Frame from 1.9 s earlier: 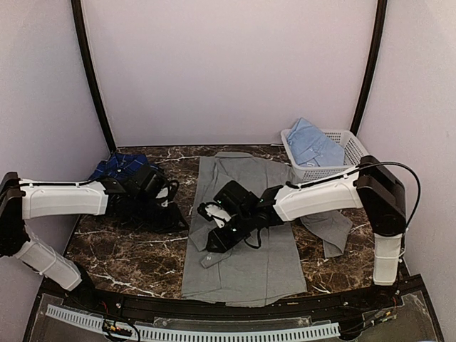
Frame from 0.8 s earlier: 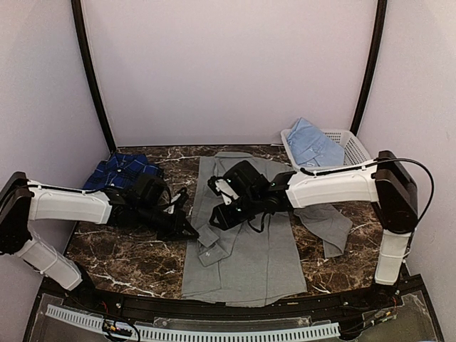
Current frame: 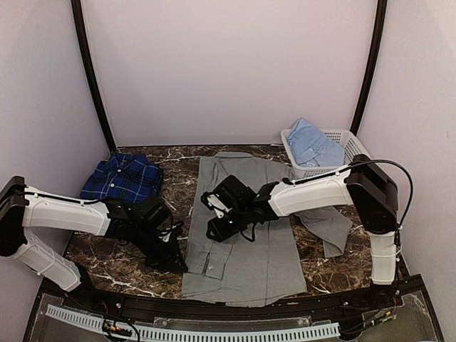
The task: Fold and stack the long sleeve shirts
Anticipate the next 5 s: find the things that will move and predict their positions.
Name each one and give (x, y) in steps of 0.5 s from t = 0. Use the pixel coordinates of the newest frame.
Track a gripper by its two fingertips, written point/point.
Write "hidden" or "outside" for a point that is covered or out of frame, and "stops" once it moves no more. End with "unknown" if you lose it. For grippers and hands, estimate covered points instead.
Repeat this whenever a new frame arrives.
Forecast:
grey long sleeve shirt: (252, 230) (254, 230) (254, 230) (252, 231) (239, 235) (236, 237) stops
robot's left gripper: (183, 272)/(187, 270) (184, 255)/(190, 254) (210, 211)/(216, 209) (213, 206)/(217, 204) (194, 215)/(199, 213) (201, 192)/(206, 190) (204, 192)/(208, 191) (207, 190)/(211, 189) (210, 171)/(215, 170) (205, 171)/(210, 169) (199, 169)/(204, 167)
robot's right gripper: (208, 236)/(216, 232) (218, 242)/(226, 238) (231, 204)/(240, 202) (242, 203)/(247, 202) (230, 213)/(235, 212) (242, 196)/(249, 195) (286, 195)/(299, 195) (321, 208)/(343, 216) (335, 224)/(353, 236) (336, 227)/(343, 234) (341, 205)/(341, 205)

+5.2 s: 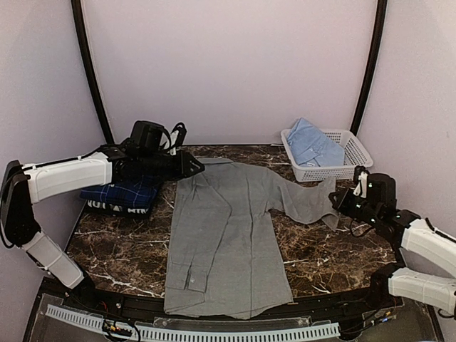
robot's left gripper: (199, 171)/(204, 169) (201, 178)/(207, 176) (199, 184)/(205, 182) (233, 209)/(242, 209) (256, 222)/(272, 228) (251, 226)/(267, 236) (257, 226)/(259, 227) (256, 215)/(256, 215) (243, 210)/(243, 210) (236, 210)/(236, 210) (242, 212)/(251, 213)
robot's right gripper: (330, 195)/(330, 195) (264, 202)/(265, 202) (235, 205)/(246, 204) (276, 197)/(288, 199) (299, 188)/(313, 192) (299, 190)/(313, 194) (299, 191)/(313, 195) (294, 197)/(309, 201) (280, 213)/(295, 215) (258, 220)/(270, 220) (265, 214)/(277, 216)

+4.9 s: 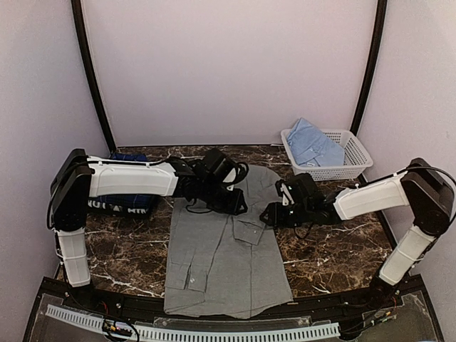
robot's left gripper: (241, 211)/(247, 211) (257, 215)/(273, 221) (253, 217)/(267, 224) (256, 216)/(261, 219) (249, 198)/(250, 199) (214, 154)/(216, 154) (194, 135)/(195, 135) (186, 124)/(187, 124) (183, 122)/(184, 122) (186, 119)/(187, 119) (187, 113)/(188, 112)
robot's right gripper: (260, 217)/(273, 219) (288, 202)/(301, 205) (294, 204)/(307, 208) (294, 205)/(307, 208) (289, 211)/(303, 214) (280, 232)/(293, 232) (282, 272)/(293, 271) (277, 280)/(284, 279) (285, 264)/(285, 264) (299, 269)/(307, 269) (303, 276)/(308, 276)

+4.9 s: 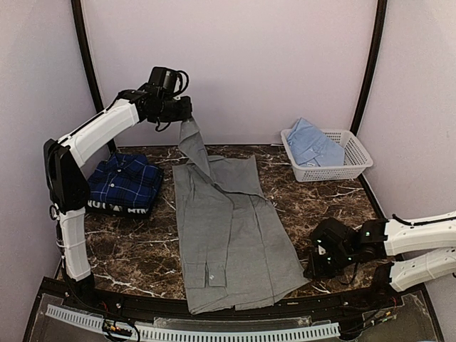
grey long sleeve shirt: (229, 229) (230, 230) (226, 224) (218, 223) (216, 224) (215, 225) (214, 226) (213, 225) (212, 224) (213, 225) (214, 227)
robot's left gripper: (187, 112)/(188, 112) (187, 111)/(188, 111) (177, 95)/(178, 94) (151, 99)/(152, 99) (147, 107)/(149, 106) (136, 103)/(137, 102) (139, 117)/(140, 116) (138, 114)/(139, 114) (137, 110)/(138, 110) (138, 117)/(139, 117) (136, 123)/(137, 122)
robot's right gripper: (305, 274)/(310, 274) (308, 277)/(309, 277) (296, 269)/(296, 269) (269, 274)/(269, 274) (262, 281)/(262, 281) (265, 286)/(265, 286) (265, 286)/(265, 286) (265, 287)/(265, 287) (264, 287)/(264, 287) (261, 289)/(266, 286) (252, 263)/(262, 259)

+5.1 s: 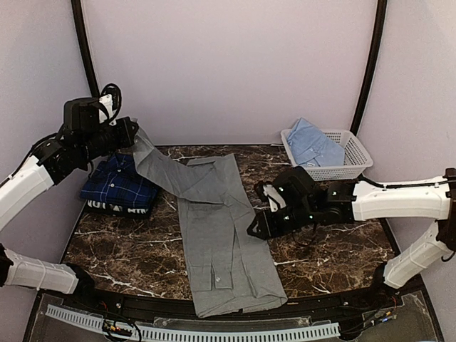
grey long sleeve shirt: (214, 228) (216, 232) (218, 233) (220, 234) (223, 236) (225, 238) stops
robot's left gripper: (137, 127)/(138, 126) (136, 140)/(137, 139) (142, 152)/(143, 152) (154, 159)/(155, 159) (189, 166)/(190, 166) (234, 197)/(234, 197) (252, 226)/(253, 226) (257, 239)/(257, 239) (259, 249)/(259, 250) (253, 246)/(265, 253) (229, 208)/(242, 209)
robot's right gripper: (249, 231)/(257, 230) (239, 178)/(243, 179) (222, 171)/(224, 171) (222, 169)/(225, 171) (223, 152)/(230, 156) (249, 151)/(260, 154) (274, 165)/(286, 168) (275, 180)/(288, 182) (272, 184)/(286, 186) (273, 191)/(287, 192) (266, 207)/(276, 207)

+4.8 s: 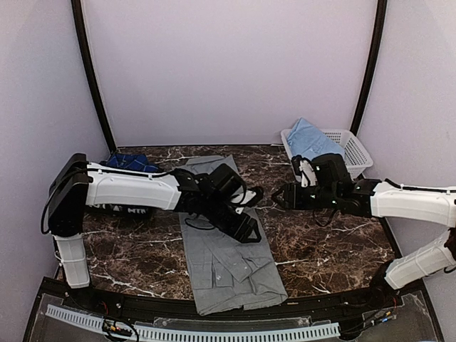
grey long sleeve shirt: (225, 239) (225, 239) (225, 239) (225, 239) (224, 239) (224, 236) (223, 234) (222, 233) (218, 227) (215, 222) (212, 222)
robot's left gripper: (245, 233)/(259, 240) (216, 194)/(226, 193) (206, 200)/(215, 198) (205, 195)/(213, 193) (209, 176)/(217, 174) (210, 175)/(217, 174) (208, 158)/(216, 156) (196, 200)/(204, 198) (197, 215)/(204, 213) (197, 198)/(203, 195) (190, 192)/(197, 189)
robot's right gripper: (272, 197)/(285, 198) (253, 235)/(259, 233) (247, 263)/(253, 261) (251, 266)/(257, 263) (244, 249)/(251, 246) (243, 247)/(249, 245) (241, 222)/(248, 221) (228, 210)/(234, 210) (229, 216)/(235, 216) (233, 209)/(238, 211) (237, 204)/(244, 205)

